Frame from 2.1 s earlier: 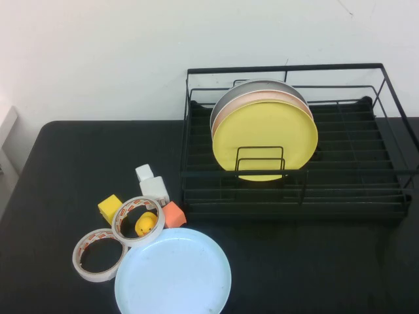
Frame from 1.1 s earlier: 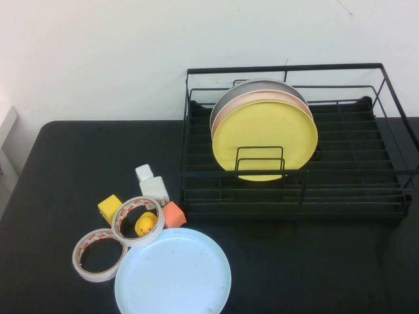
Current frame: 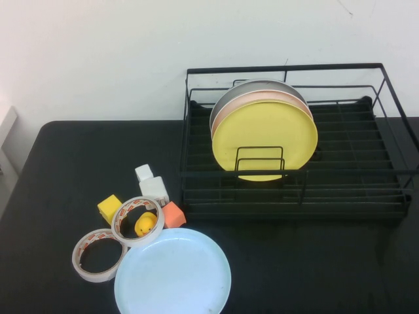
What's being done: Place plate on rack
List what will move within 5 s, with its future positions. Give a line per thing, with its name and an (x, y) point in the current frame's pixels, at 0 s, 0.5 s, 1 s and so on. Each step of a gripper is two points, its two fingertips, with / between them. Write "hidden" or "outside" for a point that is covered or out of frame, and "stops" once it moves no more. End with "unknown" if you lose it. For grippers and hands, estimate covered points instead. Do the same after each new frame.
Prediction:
light blue plate: (173, 277) (173, 277) (173, 277) (173, 277) (177, 279) (194, 290) (227, 294) (237, 273) (228, 240) (231, 215) (240, 209)
robot's left gripper: outside outside (68, 259)/(100, 264) (100, 285)/(129, 286) (116, 292)/(139, 292) (134, 287)/(136, 287) (181, 281)/(182, 281) (201, 267)/(201, 267) (185, 178)/(185, 178) (146, 186)/(146, 186) (159, 175)/(159, 175)
robot's right gripper: outside outside outside outside outside outside outside outside outside (365, 201)/(372, 176) (273, 201)/(280, 177)

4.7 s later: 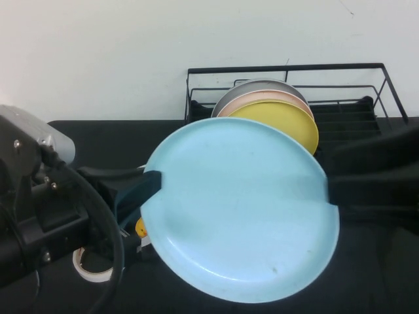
light blue plate: (240, 210) (241, 208) (244, 197) (268, 127) (287, 101) (280, 103) (267, 107) (263, 121) (264, 136) (264, 144) (261, 152)
robot's left gripper: (155, 178)/(156, 178) (160, 176)/(160, 176) (145, 170)/(169, 181) (73, 149)/(91, 151) (58, 259)/(58, 259) (97, 295)/(97, 295) (98, 296)/(99, 296) (98, 296)/(99, 296) (99, 297)/(99, 297) (102, 300)/(102, 300) (107, 310)/(107, 310)
robot's right gripper: (324, 187)/(331, 160) (262, 211)/(265, 201) (264, 196)/(268, 188) (289, 128)/(294, 117) (312, 80)/(313, 69) (279, 97)/(279, 87) (274, 100)/(276, 92) (272, 106)/(273, 98) (275, 117)/(278, 101) (301, 5)/outside (362, 13)/(362, 13)

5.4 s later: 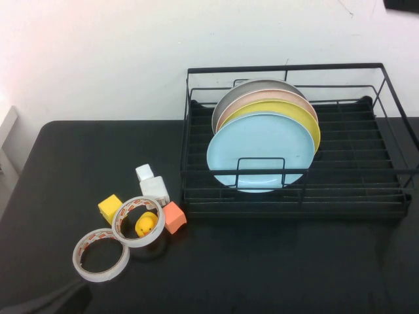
robot's left gripper: (82, 288)/(82, 288) (74, 279)/(74, 279) (74, 279)/(74, 279) (74, 279)/(74, 279) (74, 279)/(75, 279) (77, 281)/(77, 281) (78, 281)/(78, 281) (78, 281)/(78, 281) (78, 281)/(78, 281) (24, 261)/(24, 261) outside

